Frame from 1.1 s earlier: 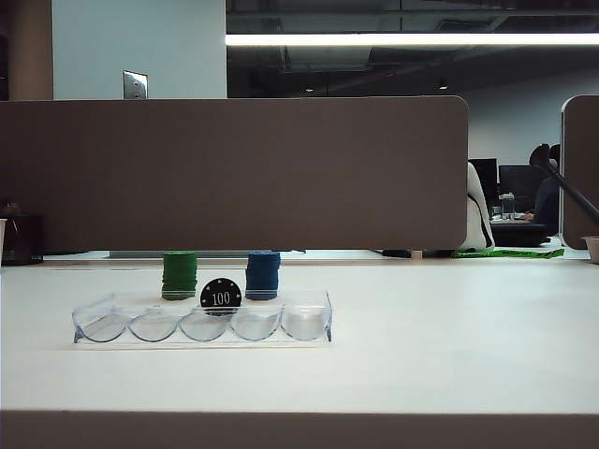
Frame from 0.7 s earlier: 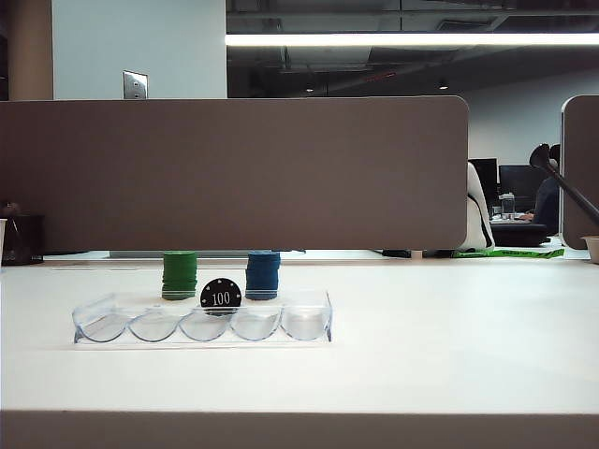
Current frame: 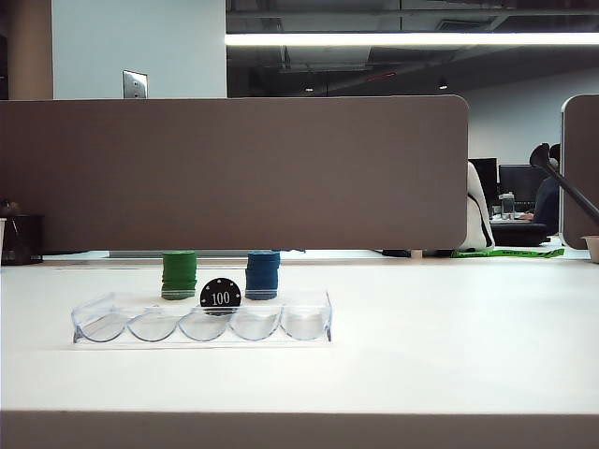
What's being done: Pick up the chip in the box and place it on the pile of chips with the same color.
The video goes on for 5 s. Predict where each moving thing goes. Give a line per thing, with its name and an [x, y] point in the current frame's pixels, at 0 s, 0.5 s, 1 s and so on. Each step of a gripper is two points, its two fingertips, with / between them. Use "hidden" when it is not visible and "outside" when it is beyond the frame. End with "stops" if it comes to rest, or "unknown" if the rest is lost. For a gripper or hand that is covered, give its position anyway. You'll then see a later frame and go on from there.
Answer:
robot's left gripper: outside outside [37, 114]/[37, 114] [45, 119]/[45, 119] [45, 119]/[45, 119] [45, 119]/[45, 119] [37, 136]/[37, 136] [37, 136]/[37, 136] [37, 136]/[37, 136] [35, 136]/[35, 136] [10, 88]/[10, 88]
robot's right gripper: outside outside [499, 89]/[499, 89] [445, 124]/[445, 124] [438, 106]/[438, 106] [441, 116]/[441, 116] [444, 123]/[444, 123] [444, 123]/[444, 123] [452, 125]/[452, 125] [483, 129]/[483, 129] [571, 74]/[571, 74]

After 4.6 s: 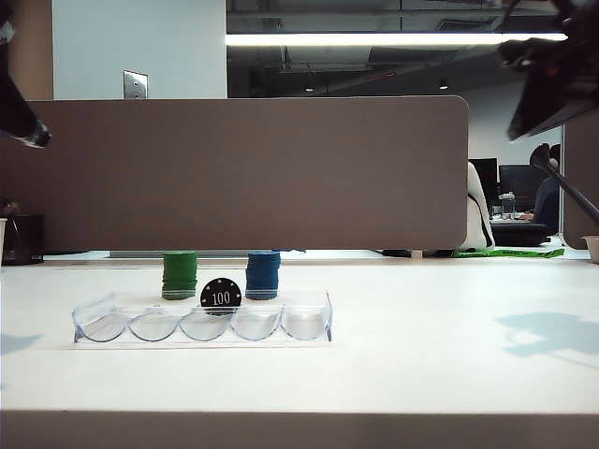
robot's left gripper: [30, 136]/[30, 136] outside outside outside outside outside outside outside outside stops
robot's right gripper: [513, 127]/[513, 127] outside outside outside outside outside outside outside outside outside outside

